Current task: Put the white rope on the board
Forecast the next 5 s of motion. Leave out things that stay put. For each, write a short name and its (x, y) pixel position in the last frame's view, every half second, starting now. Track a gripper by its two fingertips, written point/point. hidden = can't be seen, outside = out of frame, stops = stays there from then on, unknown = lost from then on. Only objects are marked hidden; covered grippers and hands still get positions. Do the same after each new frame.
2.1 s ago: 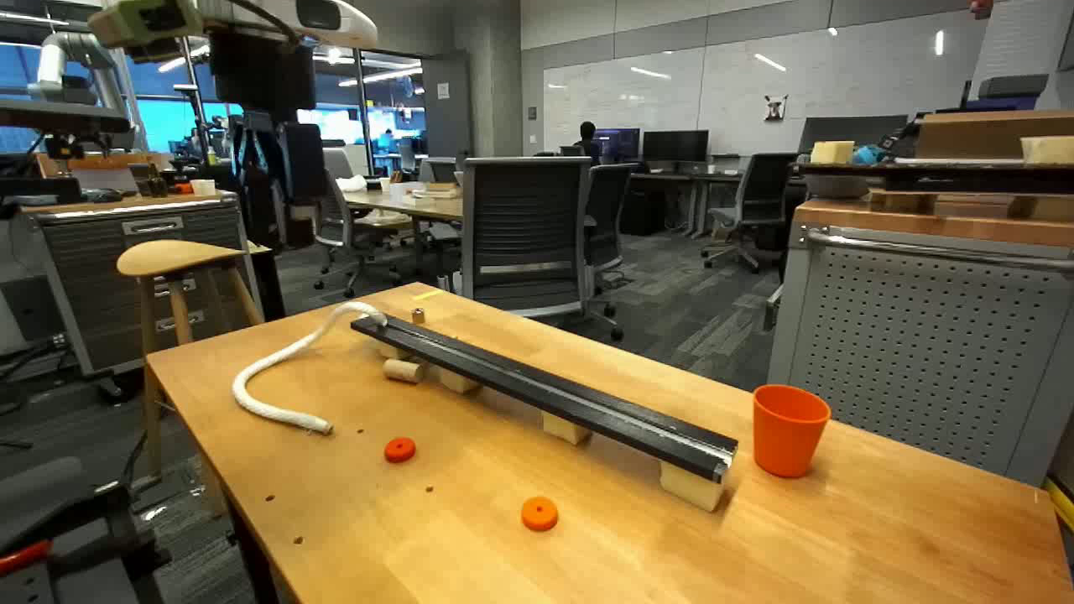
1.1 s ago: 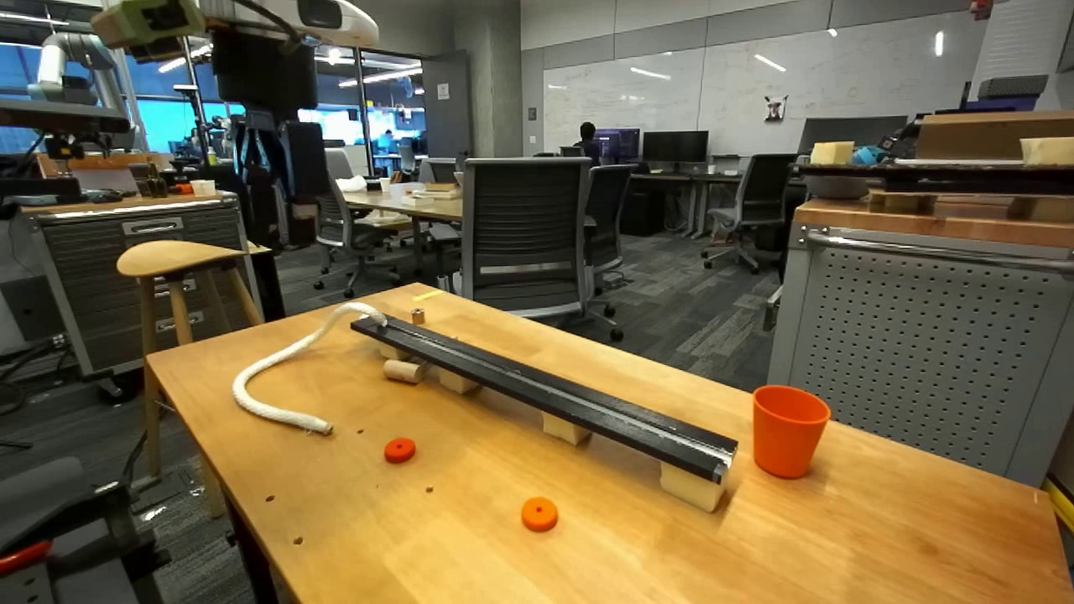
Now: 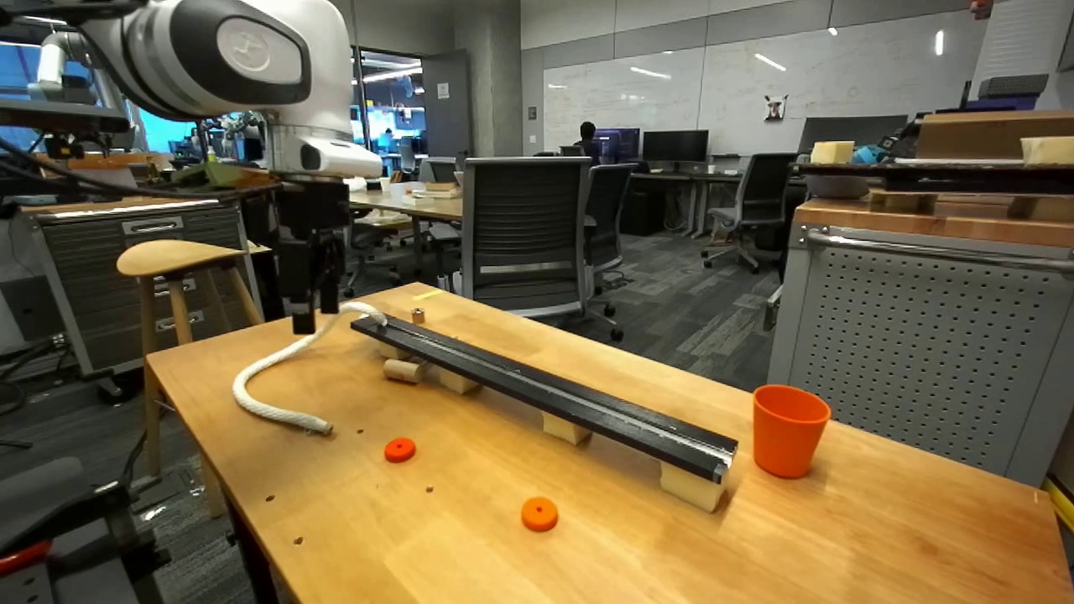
white rope: (292, 369) (292, 369) (292, 369) (292, 369) (292, 369) (292, 369) (292, 369) (294, 368) (306, 364) (320, 360) (354, 353)
gripper: (308, 332)/(329, 313) (307, 368)/(339, 348) (292, 377)/(332, 358) (310, 404)/(349, 383) (303, 415)/(345, 395) (288, 419)/(335, 399) (282, 423)/(326, 407) (293, 423)/(308, 417) (301, 421)/(308, 418) (352, 394)/(359, 391) (404, 349)/(410, 345)

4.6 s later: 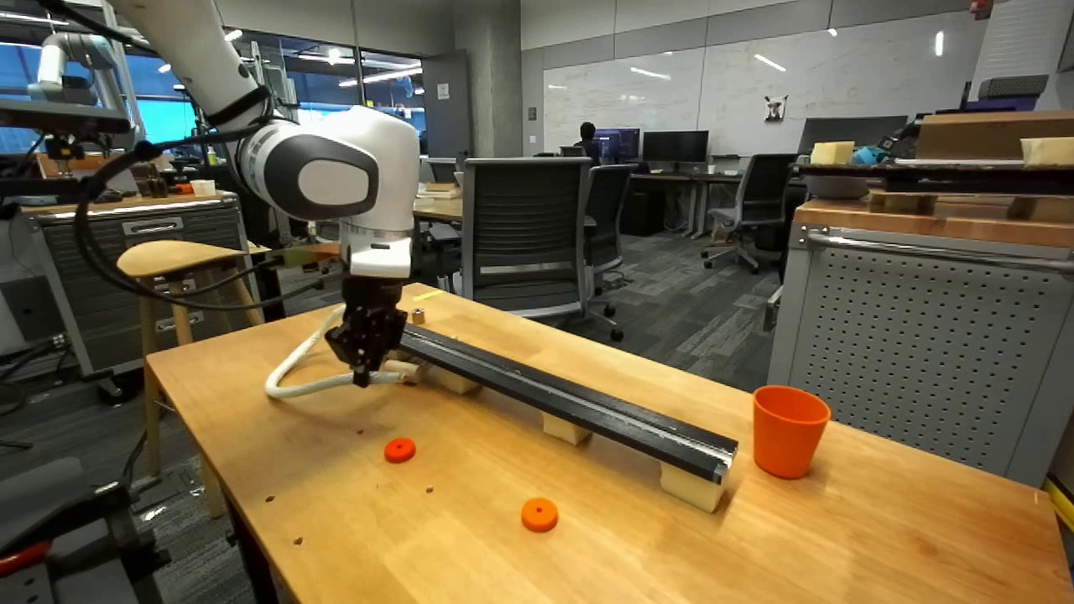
white rope: (322, 359) (362, 351) (409, 345) (472, 330) (522, 303) (524, 336) (524, 360) (527, 368) (530, 377) stops
gripper: (362, 385)/(369, 381) (415, 342)/(421, 338) (469, 321)/(476, 316) (534, 308)/(542, 304) (594, 289)/(601, 284) (610, 321)/(615, 317) (611, 354)/(616, 351) (629, 384)/(634, 380) (636, 406)/(643, 402) (643, 409)/(651, 406) (634, 416)/(642, 412)

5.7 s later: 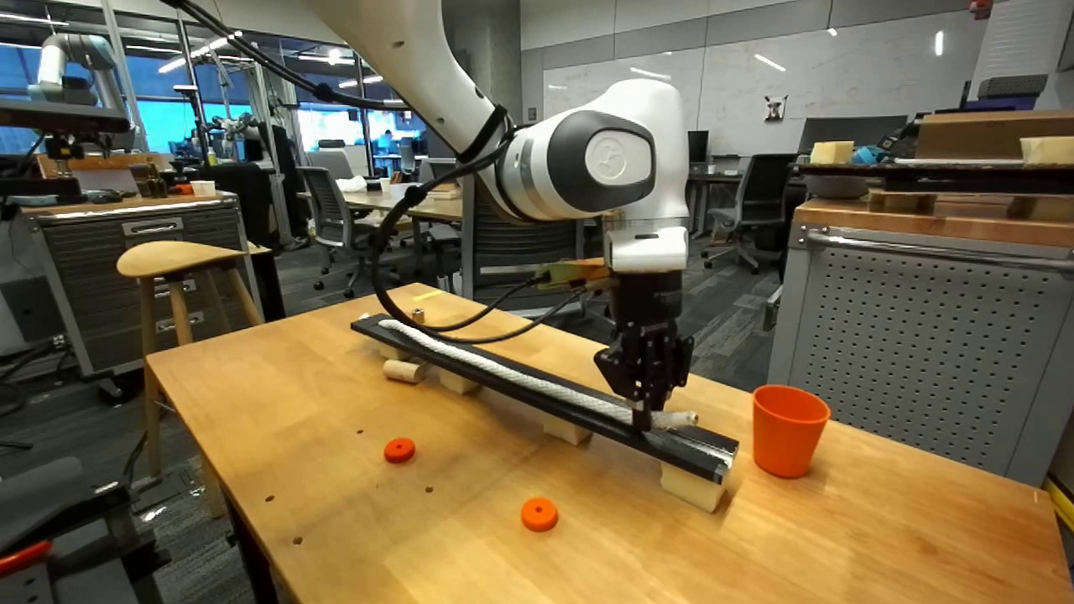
gripper: (645, 430)/(653, 426) (652, 422)/(660, 419) (652, 435)/(661, 431) (651, 435)/(662, 431) (632, 439)/(674, 427) (636, 443)/(689, 426) (656, 442)/(707, 425) (674, 436)/(714, 420) (667, 448)/(716, 430) (686, 447)/(714, 435) (705, 434)/(711, 431)

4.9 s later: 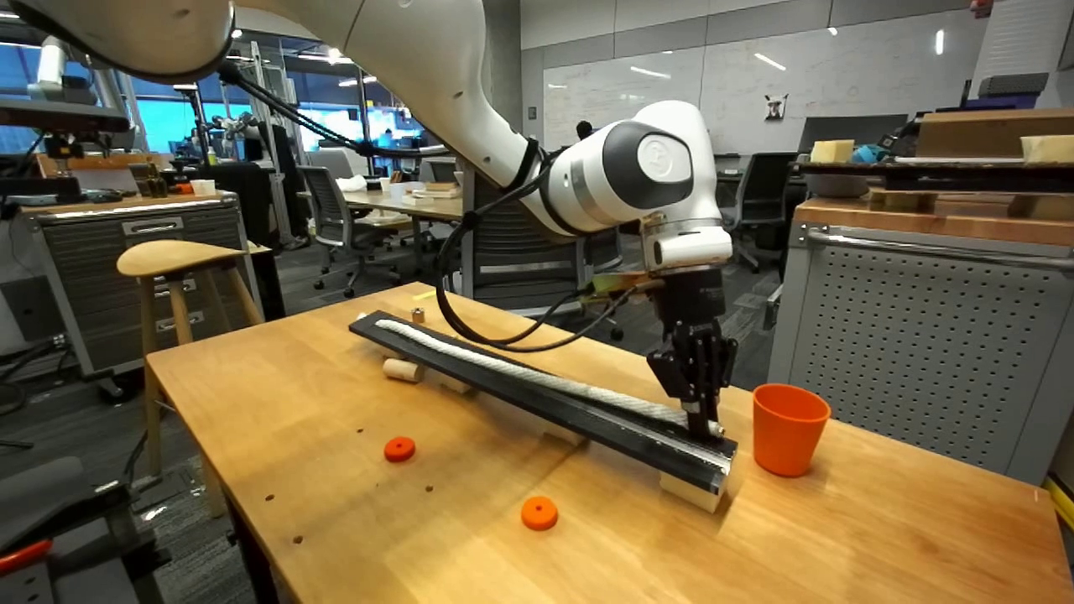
gripper: (702, 436)/(712, 432) (706, 434)/(712, 432) (707, 433)/(713, 431) (713, 433)/(718, 430) (710, 446)/(716, 444) (710, 445)/(717, 443) (709, 443)/(716, 441) (703, 436)/(710, 434) (693, 455)/(700, 452) (700, 448)/(707, 445) (705, 440)/(711, 438)

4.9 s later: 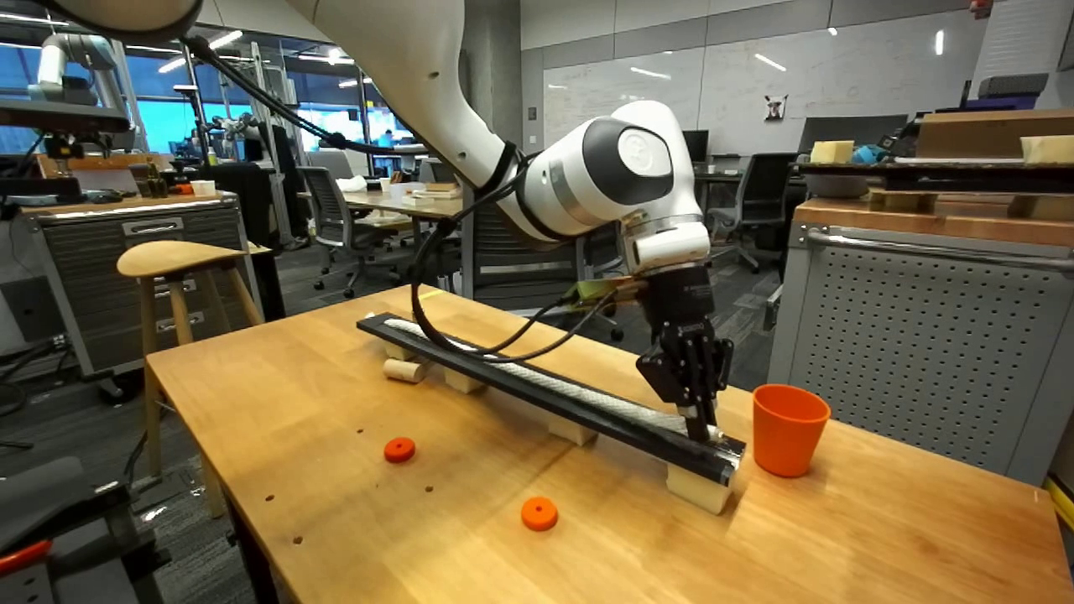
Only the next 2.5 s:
gripper: (704, 440)/(710, 438) (706, 447)/(712, 444) (710, 446)/(715, 443) (710, 449)/(737, 435) (683, 386)/(712, 363) (592, 289)/(603, 276)

